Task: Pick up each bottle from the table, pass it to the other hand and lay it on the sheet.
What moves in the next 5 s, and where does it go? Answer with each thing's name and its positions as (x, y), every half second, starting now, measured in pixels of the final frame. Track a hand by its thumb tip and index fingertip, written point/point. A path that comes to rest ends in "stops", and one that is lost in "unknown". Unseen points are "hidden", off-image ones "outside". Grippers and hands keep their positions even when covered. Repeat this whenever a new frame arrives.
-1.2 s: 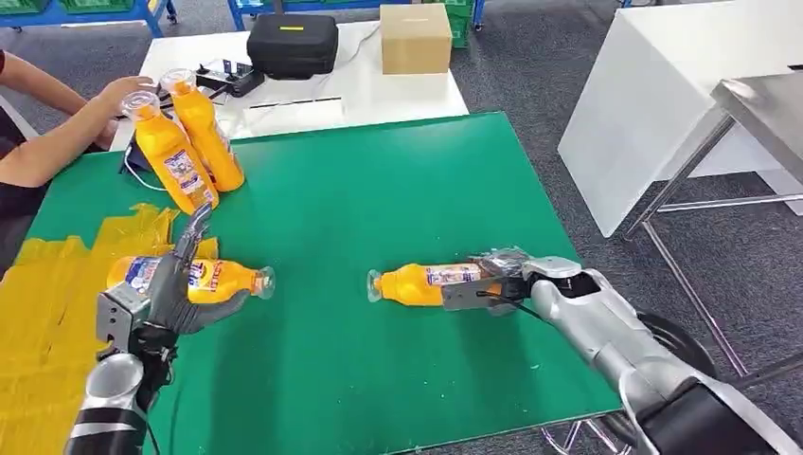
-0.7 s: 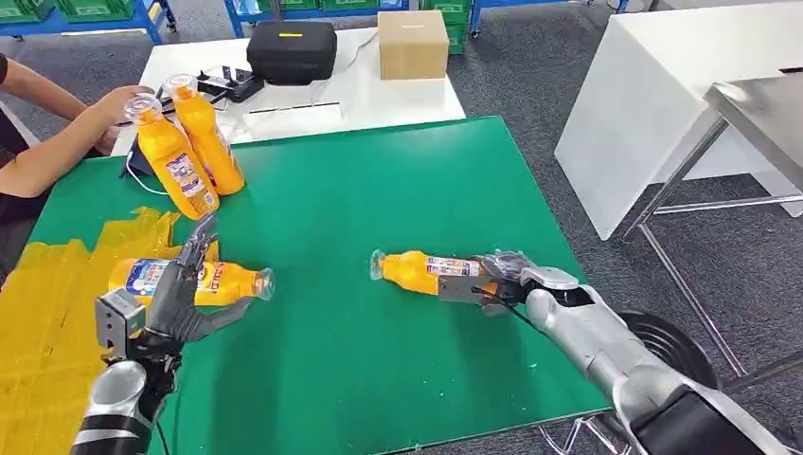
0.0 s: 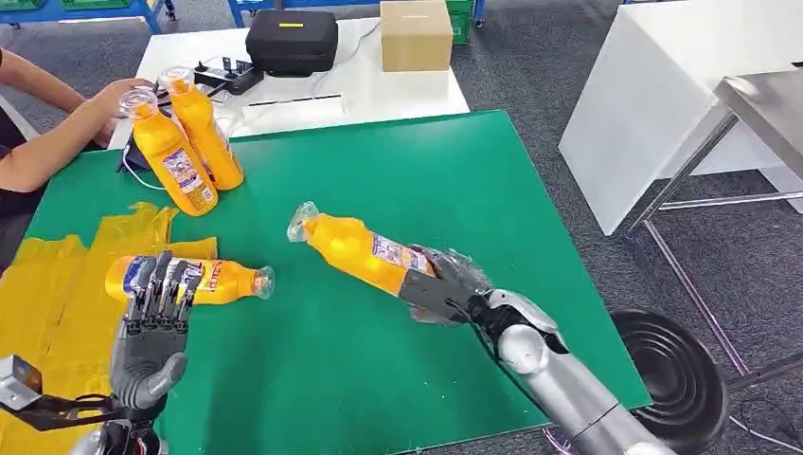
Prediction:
orange juice bottle: (371, 256) (299, 278) (286, 277) (257, 294) (237, 305) (235, 305) (230, 307) (228, 308) (230, 308) (201, 294) (178, 307)
left robot hand: (183, 358)/(198, 268) (225, 341)/(227, 275) (240, 323)/(222, 268) (256, 328)/(254, 264) (269, 334)/(271, 268) (272, 344)/(282, 279) (270, 347)/(279, 287) (269, 348)/(279, 288) (269, 348)/(279, 288) (228, 319)/(196, 264) (188, 339)/(162, 278)
right robot hand: (410, 298)/(413, 248) (348, 314)/(340, 260) (327, 314)/(325, 265) (303, 330)/(300, 281) (287, 339)/(284, 288) (285, 338)/(279, 285) (281, 341)/(279, 290) (280, 342)/(279, 292) (281, 342)/(281, 288) (320, 317)/(321, 249) (343, 313)/(349, 244)
human hand on the left: (133, 101)/(153, 85) (130, 101)/(151, 84) (130, 101)/(152, 85) (129, 101)/(148, 86) (124, 102)/(136, 88) (124, 106)/(136, 92) (123, 111)/(129, 97) (123, 111)/(129, 97) (125, 102)/(139, 87) (127, 99)/(143, 84) (70, 143)/(88, 152)

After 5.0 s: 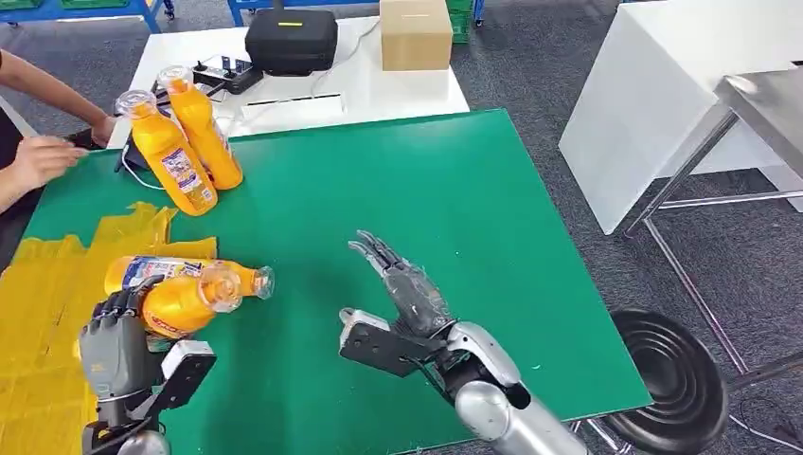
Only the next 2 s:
orange juice bottle: (178, 307) (153, 352) (151, 338) stops
orange juice bottle: (187, 280) (181, 282) (50, 180) (105, 173) (110, 173)
left robot hand: (188, 339)/(162, 278) (184, 359)/(173, 315) (183, 348)/(179, 299) (182, 343)/(182, 283) (179, 344)/(177, 285)
right robot hand: (343, 313)/(349, 244) (353, 303)/(351, 239) stops
human hand on the left: (70, 143)/(88, 152) (149, 265)/(142, 294) (70, 200)/(109, 207) (106, 196)/(126, 218) (100, 192)/(115, 227)

